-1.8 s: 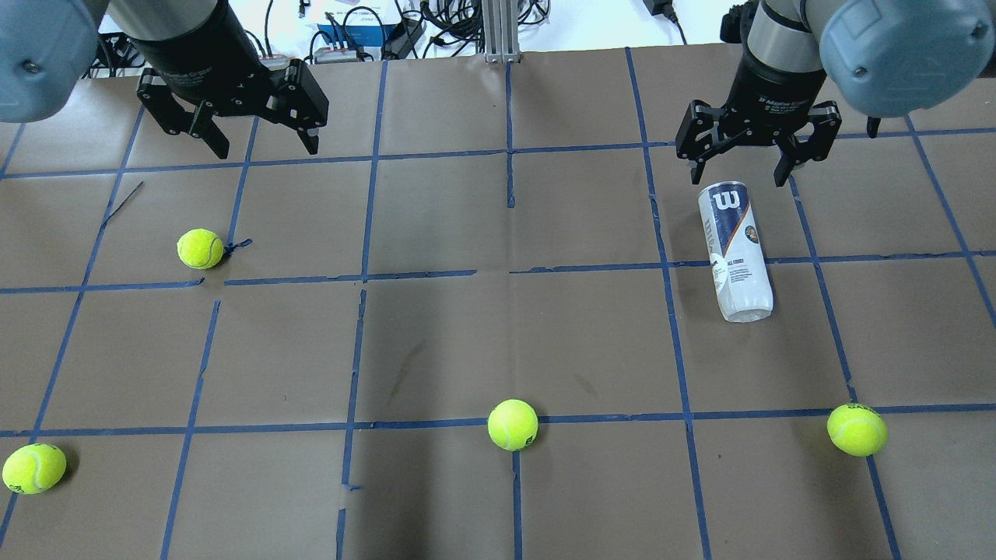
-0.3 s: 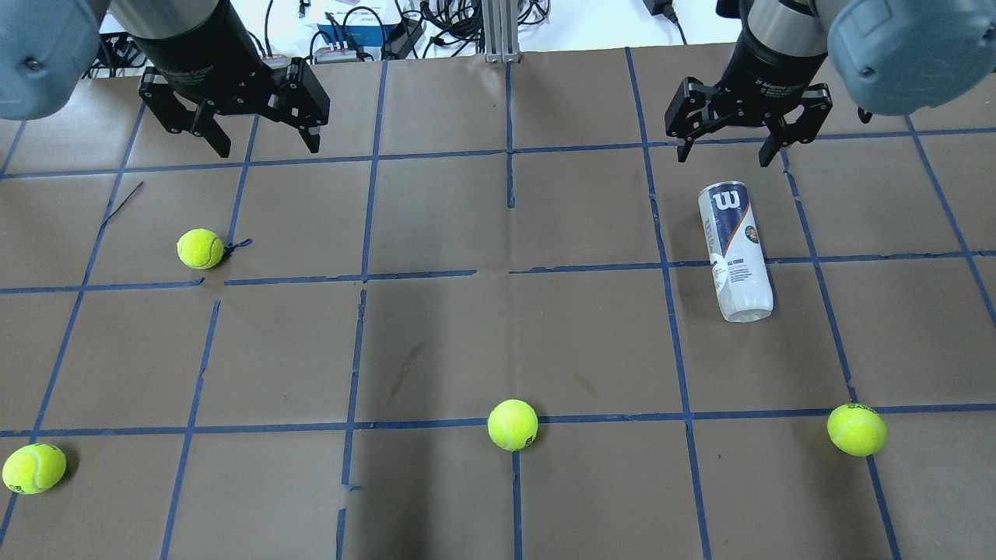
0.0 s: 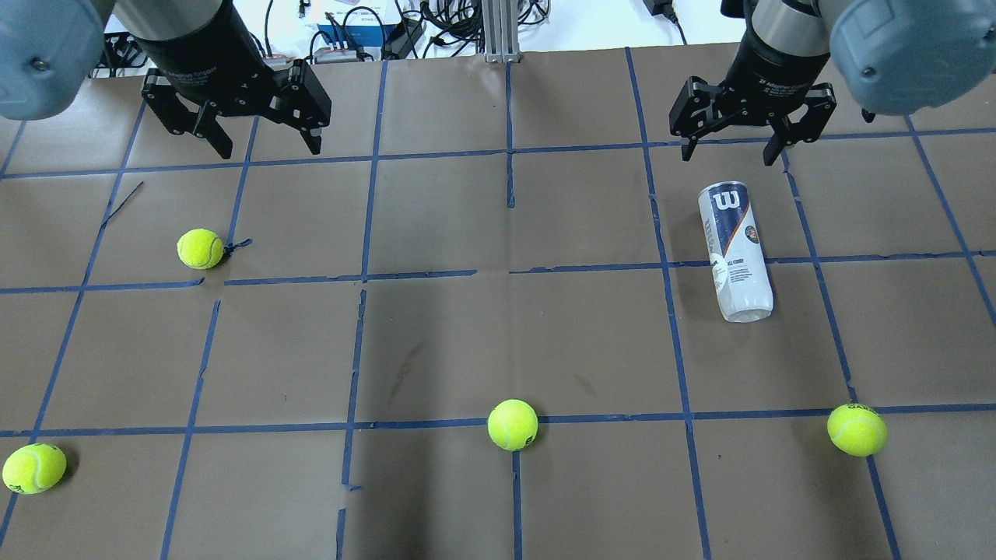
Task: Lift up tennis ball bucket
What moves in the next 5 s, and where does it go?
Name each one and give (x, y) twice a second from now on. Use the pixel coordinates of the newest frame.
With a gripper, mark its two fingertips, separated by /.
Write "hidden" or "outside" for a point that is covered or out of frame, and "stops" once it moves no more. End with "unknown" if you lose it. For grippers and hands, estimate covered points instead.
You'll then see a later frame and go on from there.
white and blue tennis ball can: (735, 252) (735, 252) (735, 252) (733, 253) (732, 253) (701, 228) (651, 187) (601, 147) (558, 155) (514, 163) (509, 171)
robot's right gripper: (688, 154)/(763, 158) (692, 162)/(764, 164) (692, 198)/(753, 197) (707, 229)/(763, 226) (705, 246)/(758, 245) (713, 245)/(747, 244) (675, 185)/(705, 177) (584, 158)/(605, 137) (518, 164)/(526, 135) (506, 183)/(512, 152) (504, 189)/(513, 141)

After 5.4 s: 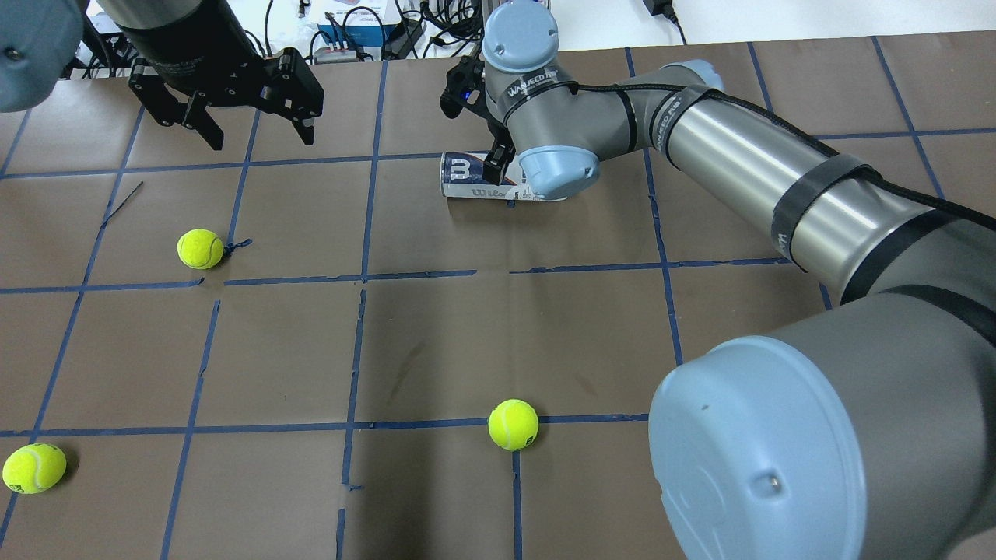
white and blue tennis ball can: (504, 176) (504, 176) (504, 176) (504, 176) (504, 176) (504, 176) (513, 174) (503, 160) (476, 144) (455, 145) (437, 149)
robot's left gripper: (226, 144)/(308, 139) (234, 154)/(309, 158) (314, 179)/(371, 179) (398, 178)/(445, 170) (408, 162)/(448, 145) (437, 164)/(471, 139) (460, 163)/(479, 150) (475, 131)/(477, 129) (475, 109)/(478, 108) (445, 119)/(448, 119) (439, 130)/(450, 133)
robot's right gripper: (502, 172)/(525, 127) (585, 122)/(640, 93) (695, 120)/(769, 112) (673, 139)/(745, 142) (673, 150)/(746, 157) (700, 148)/(778, 157) (697, 146)/(776, 154) (687, 145)/(765, 150) (683, 148)/(762, 152) (683, 155)/(761, 159) (684, 159)/(762, 163)

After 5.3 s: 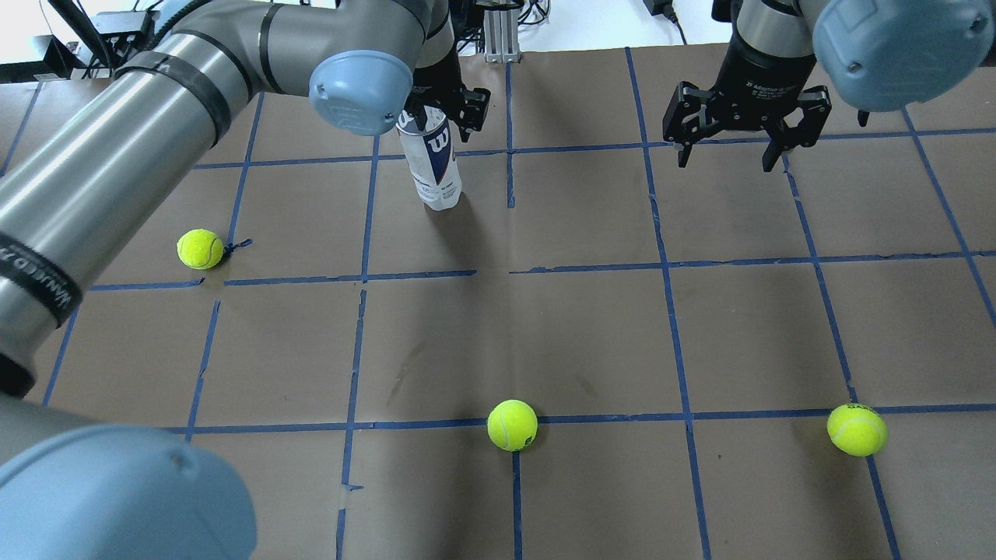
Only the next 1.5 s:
robot's left gripper: (425, 124)/(460, 133) (343, 102)/(416, 119) (260, 142)/(339, 148) (241, 173)/(323, 170)

